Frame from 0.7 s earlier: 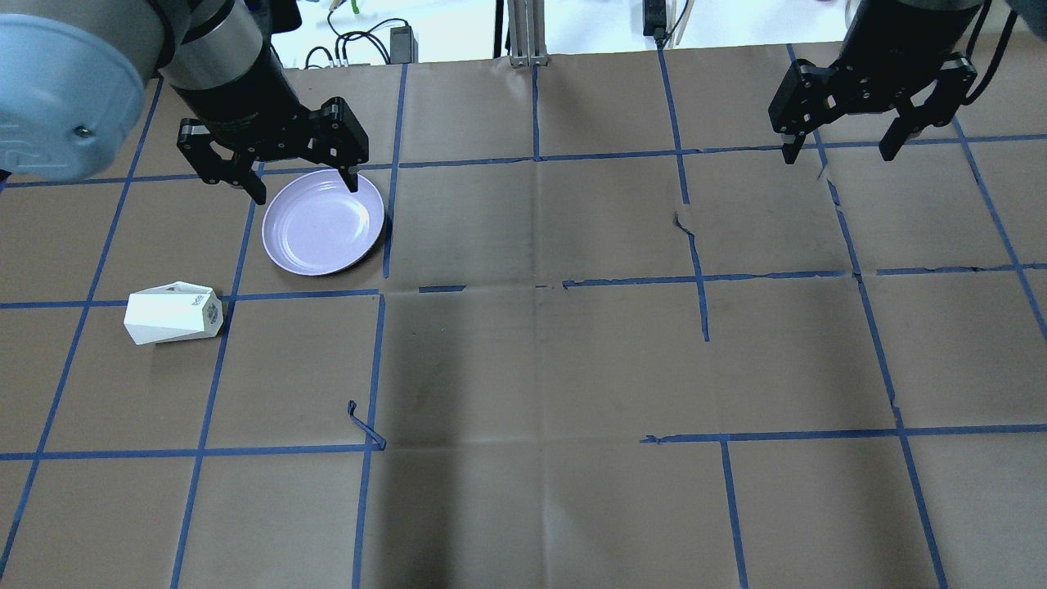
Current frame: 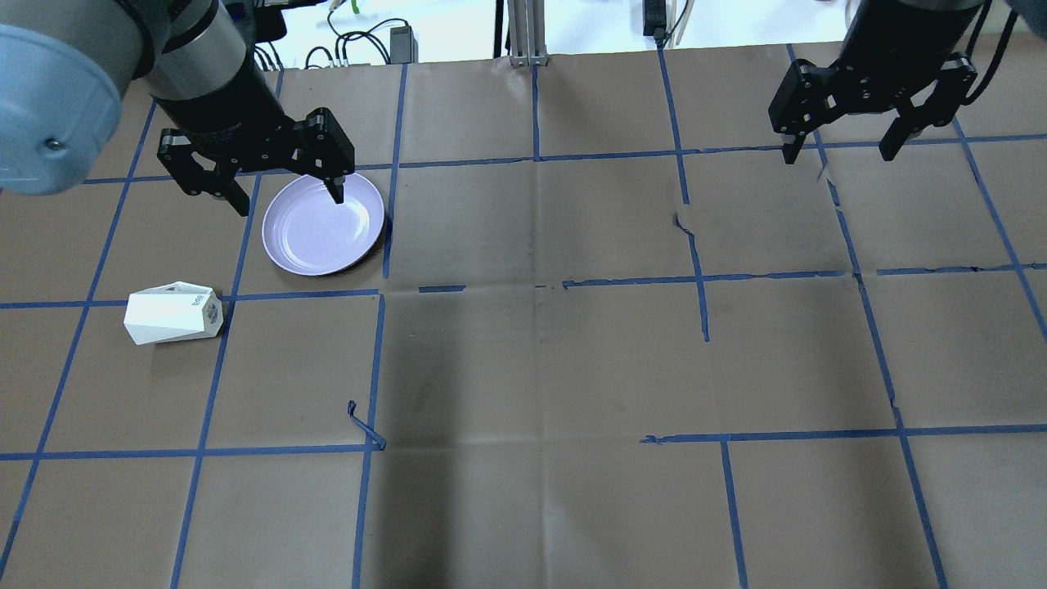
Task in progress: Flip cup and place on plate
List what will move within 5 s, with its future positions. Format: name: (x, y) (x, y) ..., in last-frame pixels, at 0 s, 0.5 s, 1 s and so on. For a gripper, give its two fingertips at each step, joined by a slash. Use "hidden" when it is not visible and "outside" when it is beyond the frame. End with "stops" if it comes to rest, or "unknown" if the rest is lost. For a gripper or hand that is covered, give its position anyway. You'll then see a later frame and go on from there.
white faceted cup: (172, 314) (172, 314) (172, 314) (172, 314) (172, 314) (172, 314) (172, 314) (172, 314) (163, 305) (125, 282) (90, 253)
robot's left gripper: (250, 206)/(336, 194) (130, 188)/(213, 175) outside/(21, 225) outside/(4, 249) (46, 281)/(64, 261) (119, 310)/(110, 290) (146, 316)/(129, 298) (157, 304)/(142, 287) (157, 295)/(154, 291) (119, 270)/(117, 269) (64, 227)/(62, 225)

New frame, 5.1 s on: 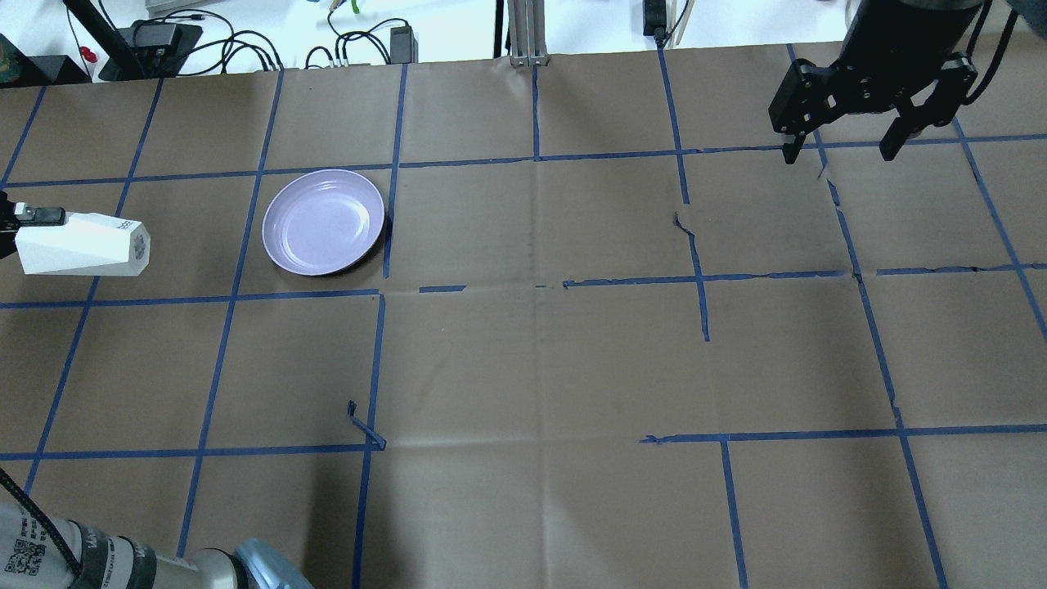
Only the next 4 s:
white faceted cup: (82, 245) (168, 191) (232, 165) (285, 188) (310, 216) stops
robot's left gripper: (67, 218)/(65, 216) (161, 163)/(162, 160) (253, 142)/(256, 141) (308, 163)/(311, 163) (329, 198)/(332, 198) (324, 205)/(338, 205) (290, 188)/(340, 186) (280, 179)/(352, 168) (275, 196)/(356, 185)

